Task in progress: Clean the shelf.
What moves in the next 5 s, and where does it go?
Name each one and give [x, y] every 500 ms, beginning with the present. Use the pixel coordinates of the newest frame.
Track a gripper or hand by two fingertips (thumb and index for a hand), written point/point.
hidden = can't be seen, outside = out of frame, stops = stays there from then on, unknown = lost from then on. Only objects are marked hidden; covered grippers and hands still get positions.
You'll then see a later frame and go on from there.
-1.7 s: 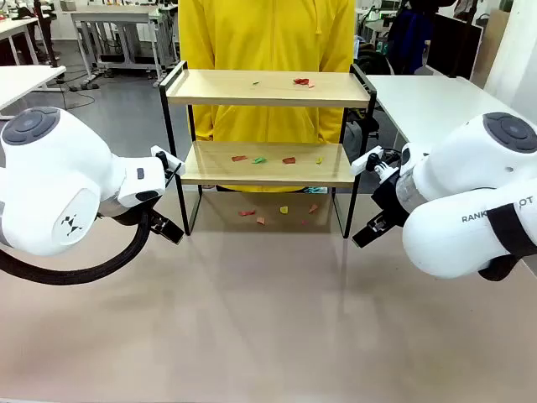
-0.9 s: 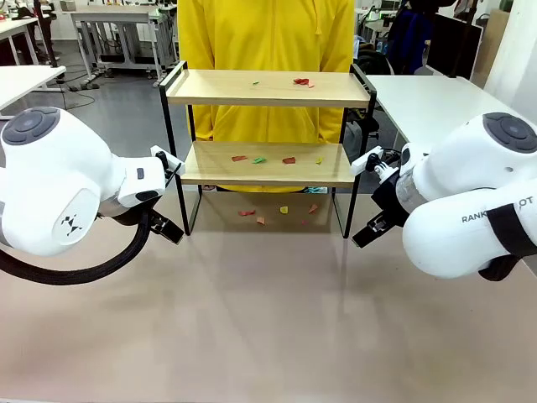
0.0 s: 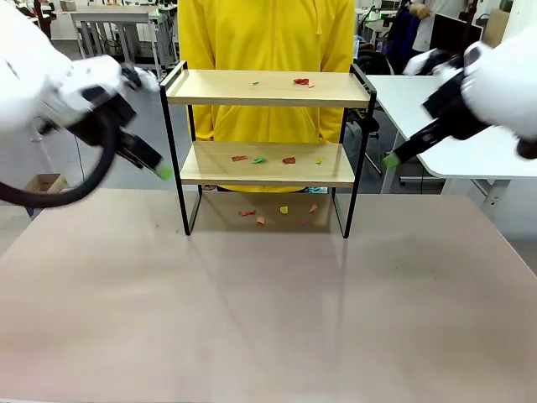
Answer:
teal microfiber duster: [315, 192] [315, 192] [315, 192] [315, 192] [315, 192] [315, 192] [315, 192] [315, 192] [315, 192] [342, 163] [375, 127]
robot's left gripper: [166, 179]/[144, 167] [131, 156]/[130, 144] [132, 158]/[134, 145] [135, 145]/[136, 135] [122, 140]/[132, 132] [102, 152]/[116, 136] [94, 162]/[108, 144] [85, 157]/[101, 140] stops
robot's right gripper: [408, 151]/[382, 164] [429, 145]/[416, 163] [425, 148]/[414, 167] [423, 136]/[415, 151] [420, 139]/[422, 151] [427, 146]/[433, 161] [435, 147]/[443, 162] [439, 140]/[447, 155] stops

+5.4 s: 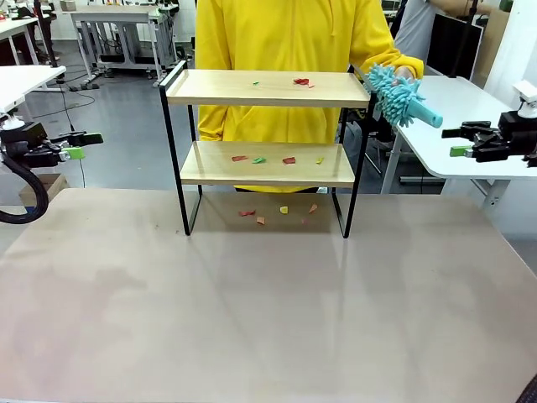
hand on the right: [394, 83]/[408, 91] [397, 88]/[411, 95] [393, 92]/[407, 98] [387, 86]/[401, 93] [382, 84]/[397, 90] [382, 84]/[397, 90] [384, 85]/[398, 91] stops
robot's right gripper: [440, 137]/[448, 152] [440, 137]/[448, 152] [440, 137]/[448, 152] [445, 137]/[452, 151] [483, 93]/[475, 100] [456, 90]/[428, 93] [461, 90]/[433, 92] [458, 79]/[426, 87] [456, 101]/[420, 108] [438, 135]/[411, 139] [427, 127]/[411, 130]

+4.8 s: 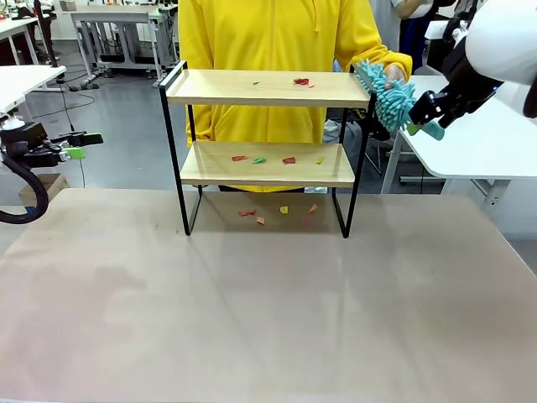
teal microfiber duster: [394, 100] [394, 99] [393, 95] [390, 100] [388, 104] [388, 104] [441, 129] [455, 202] [448, 253] [411, 271] [382, 286]
hand on the right: [387, 86]/[401, 92] [387, 86]/[401, 92] [387, 78]/[398, 84] [365, 107]/[372, 113] [315, 149]/[320, 161] outside outside outside outside outside outside
robot's right gripper: [426, 130]/[415, 132] [420, 131]/[416, 132] [422, 130]/[417, 131] [422, 131]/[417, 131] [422, 132]/[417, 132] [422, 132]/[417, 132] [490, 145]/[485, 146] outside outside [480, 248]/[483, 253] [480, 252]/[483, 256]

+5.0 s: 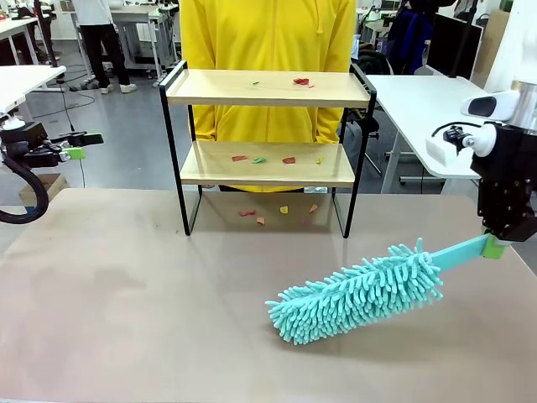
teal microfiber duster: [382, 286] [382, 286] [382, 286] [382, 286] [382, 286] [382, 286] [382, 286] [382, 286] [330, 214] [247, 76] [223, 46]
hand on the left: outside [264, 123]/[265, 133] [307, 78]/[313, 84] [316, 70]/[323, 75] [319, 55]/[327, 57] [321, 64]/[329, 68] [320, 71]/[328, 75] [317, 63]/[325, 65] [319, 63]/[326, 66] outside outside
robot's right gripper: [480, 252]/[483, 256] [480, 252]/[483, 256] [480, 252]/[484, 256] [480, 252]/[484, 256] [480, 252]/[484, 256] [480, 252]/[484, 256] [480, 252]/[484, 256] [479, 252]/[482, 256] [442, 201]/[444, 204] [339, 94]/[334, 93] [268, 47]/[260, 44]

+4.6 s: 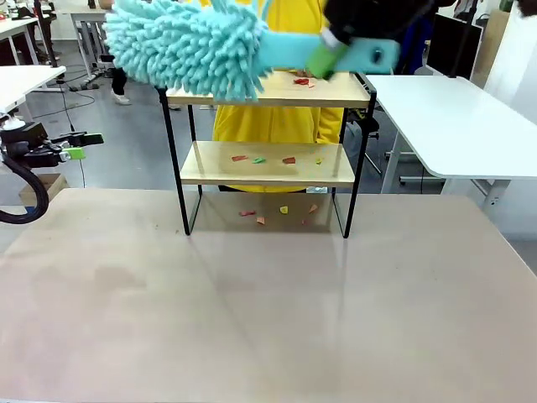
teal microfiber duster: [231, 49] [221, 45] [212, 42] [202, 39] [172, 37] [173, 53] [179, 66] [185, 74] [199, 76] [259, 77] [338, 75]
robot's right gripper: [316, 74]/[309, 72] [268, 48]/[259, 45] [267, 53]/[259, 50] [206, 41]/[196, 38] [156, 48]/[146, 45] [164, 54]/[156, 51] [174, 82]/[165, 80] [173, 82]/[165, 80] [191, 90]/[183, 88] [257, 96]/[250, 95] [349, 110]/[342, 108]

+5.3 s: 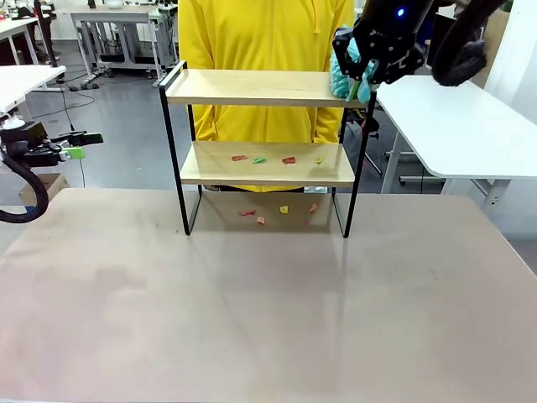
teal microfiber duster: [352, 70] [352, 74] [325, 117] [297, 160] [286, 214] [321, 269] [327, 281] stops
orange-red paper scrap: [349, 128] [341, 168] stops
robot's right gripper: [357, 99]/[350, 98] [358, 109]/[351, 107] [360, 65]/[353, 63] [332, 112]/[328, 112] [375, 213]/[373, 217] [415, 272]/[415, 276] stops

